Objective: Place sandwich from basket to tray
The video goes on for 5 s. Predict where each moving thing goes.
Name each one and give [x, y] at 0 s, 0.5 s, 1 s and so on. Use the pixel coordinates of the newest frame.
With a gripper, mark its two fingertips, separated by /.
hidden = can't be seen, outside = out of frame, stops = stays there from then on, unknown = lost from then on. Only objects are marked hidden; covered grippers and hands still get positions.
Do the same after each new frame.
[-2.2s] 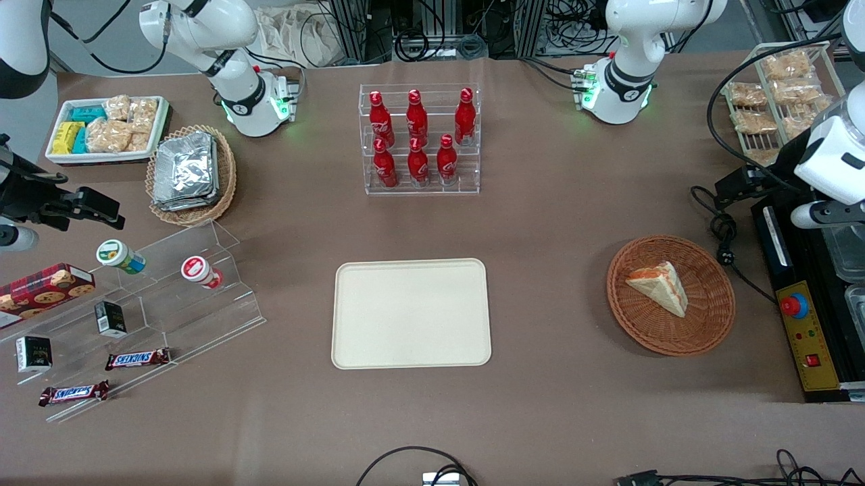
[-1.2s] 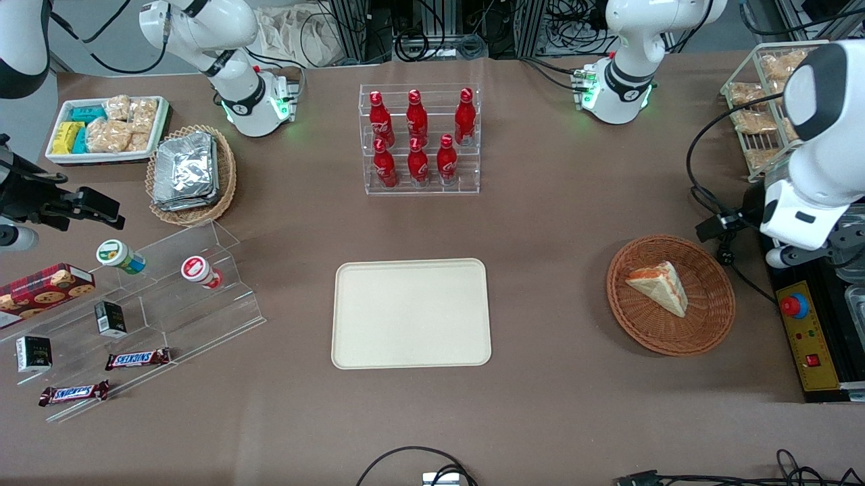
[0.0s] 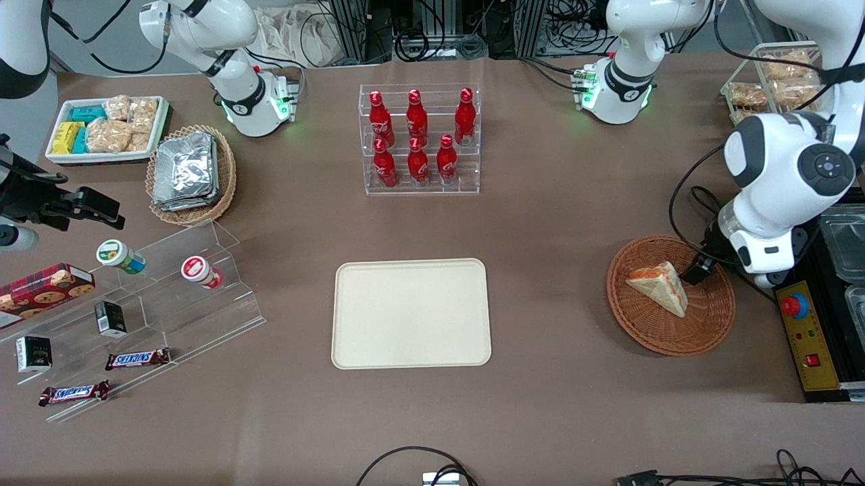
wrapped triangular sandwich: [660, 288] [660, 288] [660, 288] [660, 288] [660, 288] [660, 288] [660, 290] [648, 290] [623, 288] [602, 286] [562, 292]
gripper: [684, 278]/[703, 247] [674, 292]/[688, 259] [667, 293]/[678, 261] [661, 291]/[672, 259] [655, 293]/[666, 262] [652, 294]/[662, 266] [652, 287]/[656, 277] [645, 286]/[649, 279] [616, 278]/[621, 273] [596, 273]/[603, 269] [570, 266]/[578, 263]

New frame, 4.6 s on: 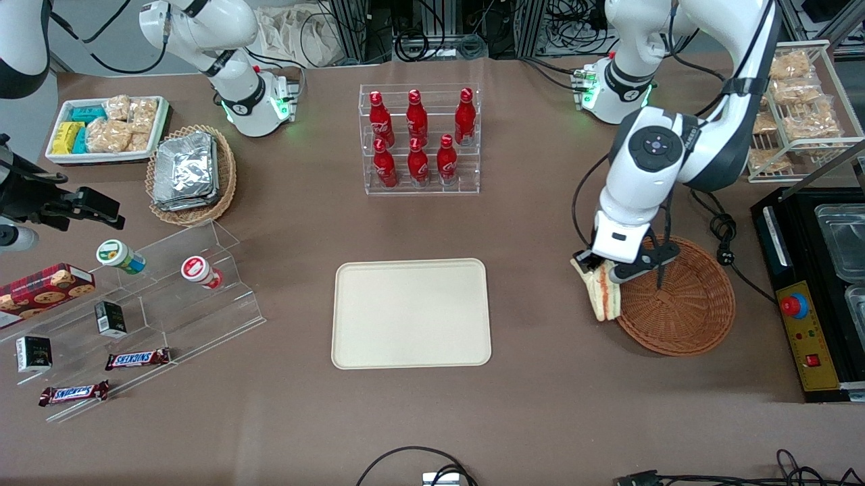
wrapped triangular sandwich: [599, 286] [554, 293] [508, 300] [478, 304] [463, 305] stops
gripper: [592, 271]/[599, 268] [562, 265]/[570, 263] [503, 277]/[511, 276] [472, 286]/[480, 285] [464, 292]/[471, 291] [458, 289]/[465, 289] [457, 290]/[466, 290] [449, 292]/[469, 290] [440, 298]/[475, 291] [452, 304]/[491, 293] [533, 314]/[574, 292]

